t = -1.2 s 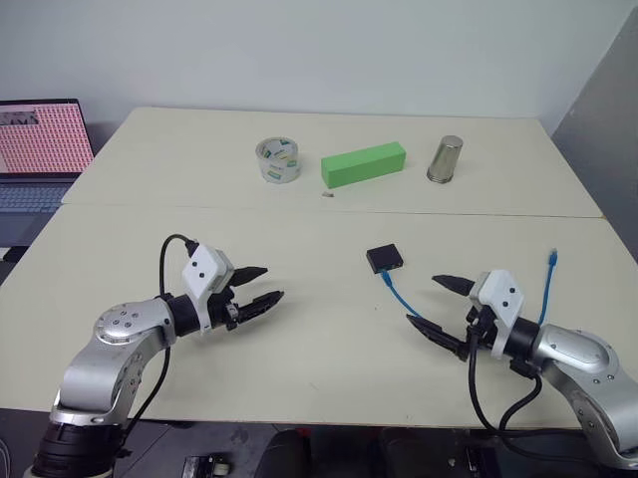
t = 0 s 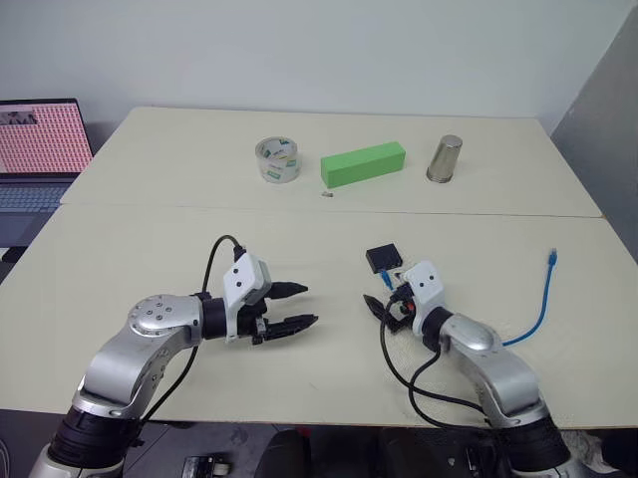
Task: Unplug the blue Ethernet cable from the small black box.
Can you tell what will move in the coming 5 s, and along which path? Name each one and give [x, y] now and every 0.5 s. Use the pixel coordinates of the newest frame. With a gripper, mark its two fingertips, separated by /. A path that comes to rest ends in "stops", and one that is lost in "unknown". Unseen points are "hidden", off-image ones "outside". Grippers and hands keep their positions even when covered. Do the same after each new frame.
small black box: [384, 259] [368, 264] [348, 269] [331, 280] [325, 283] [326, 287] [330, 297] [333, 298] [334, 300] [329, 301] [319, 289]
blue Ethernet cable: [482, 311] [479, 306] [474, 301] [467, 299] [463, 297] [463, 298] [466, 300] [466, 304] [468, 308] [476, 309] [489, 299]
left gripper: [308, 289]/[319, 318] [313, 284]/[323, 309] [317, 277]/[328, 297] [327, 273]/[335, 288] [329, 275]/[332, 286] [330, 281]/[332, 290] [335, 292]/[335, 300] [337, 293]/[337, 302] [338, 295]/[337, 305] [333, 296]/[332, 306] [323, 285]/[324, 294]
right gripper: [396, 275]/[363, 295] [384, 273]/[364, 287] [369, 275]/[364, 285] [355, 280]/[357, 289] [351, 282]/[353, 294] [355, 280]/[355, 302] [356, 284]/[352, 312] [355, 294]/[352, 310] [357, 303]/[355, 311] [369, 294]/[368, 300] [390, 262]/[388, 265]

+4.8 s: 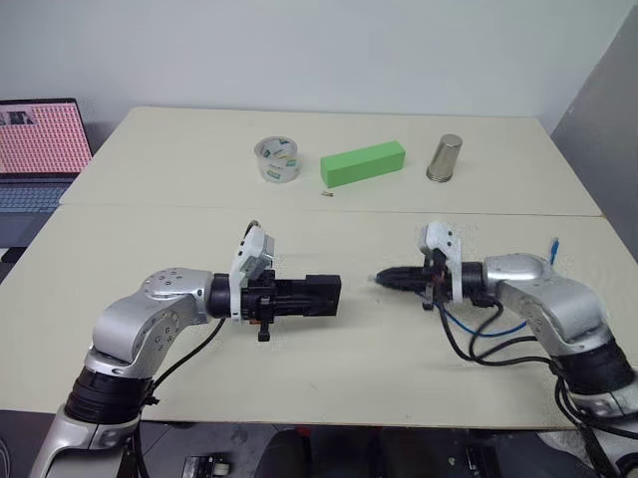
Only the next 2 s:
small black box: [322, 296] [314, 279] [252, 223] [252, 229] [252, 234]
blue Ethernet cable: [478, 304] [505, 291] stops
left gripper: [327, 292]/[326, 301] [318, 276]/[320, 284] [251, 217]/[258, 224] [236, 234]/[254, 246] [223, 248]/[250, 263]
right gripper: [376, 276]/[375, 280] [411, 240]/[408, 243] [381, 238]/[368, 266] [391, 241]/[376, 268] [399, 244]/[383, 270]

